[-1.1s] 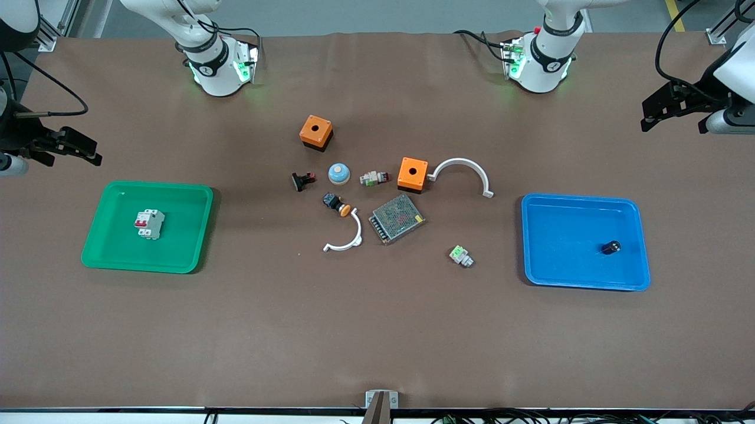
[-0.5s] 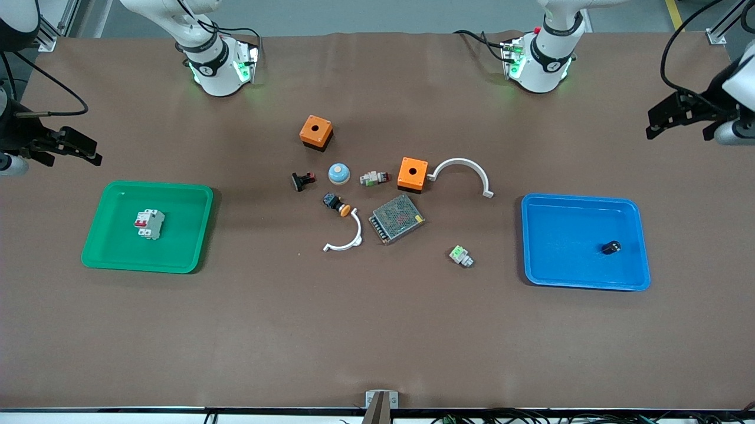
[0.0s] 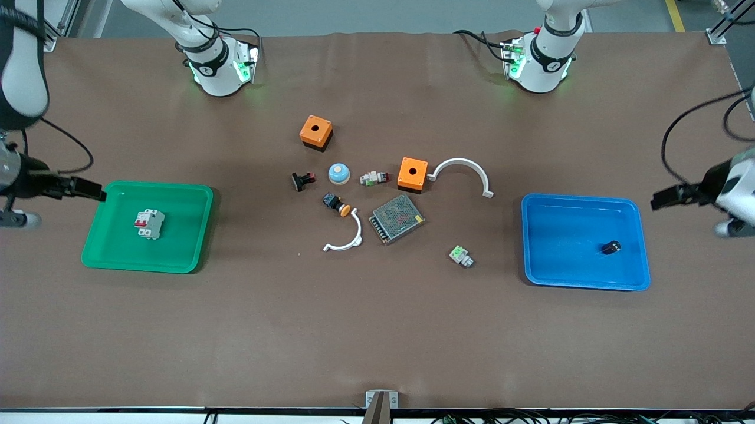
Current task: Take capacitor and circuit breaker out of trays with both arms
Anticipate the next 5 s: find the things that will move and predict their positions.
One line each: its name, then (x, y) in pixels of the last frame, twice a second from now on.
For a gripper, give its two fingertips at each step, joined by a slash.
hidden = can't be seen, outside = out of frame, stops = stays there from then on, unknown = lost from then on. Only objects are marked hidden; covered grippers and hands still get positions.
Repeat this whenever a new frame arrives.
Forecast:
white and red circuit breaker: (149, 224) (149, 224) (149, 224) (150, 224) (182, 225) (246, 228) (288, 227) (303, 228) (307, 229) stops
small black capacitor: (611, 247) (611, 247) (611, 247) (611, 247) (605, 248) (591, 248) (533, 236) (474, 226) (444, 226) hidden hidden
robot's left gripper: (654, 205)/(697, 201) (620, 236)/(652, 231) (607, 246)/(635, 242) (605, 247)/(626, 244) (606, 248)/(618, 246) (593, 253)/(604, 251) (529, 237)/(540, 234) (470, 224)/(481, 220) (439, 224)/(449, 219) (434, 227)/(444, 221) (439, 245)/(464, 228)
robot's right gripper: (63, 195)/(103, 197) (83, 218)/(117, 221) (121, 221)/(151, 224) (144, 225)/(159, 227) (159, 226)/(171, 227) (236, 230)/(250, 230) (290, 223)/(302, 225) (301, 224)/(313, 226) (300, 229)/(317, 233) (269, 236)/(301, 241) (165, 233)/(203, 235)

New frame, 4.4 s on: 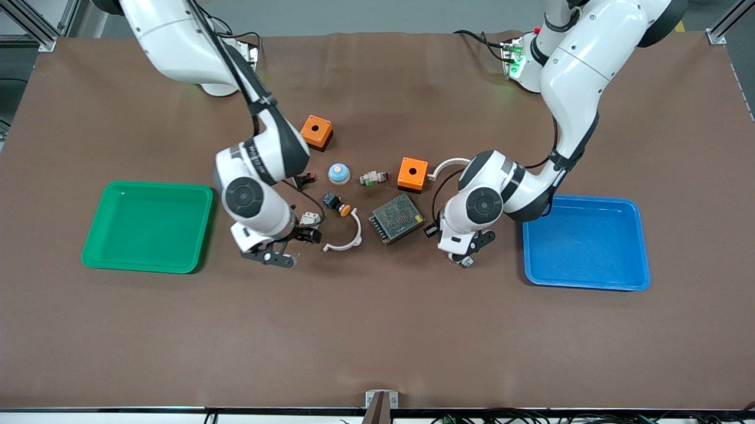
robot's left gripper: (434, 227)/(443, 221) (435, 240)/(457, 227) (494, 254)/(528, 238) (606, 223)/(653, 214) (639, 166)/(695, 161) (644, 144)/(697, 140) (635, 133)/(686, 130) stops
robot's right gripper: (279, 233)/(310, 240) (182, 237)/(219, 239) (97, 224)/(137, 224) (69, 221)/(110, 223) (71, 214)/(113, 215) (73, 190)/(115, 190) (80, 171)/(122, 170) (71, 159)/(115, 159) stops

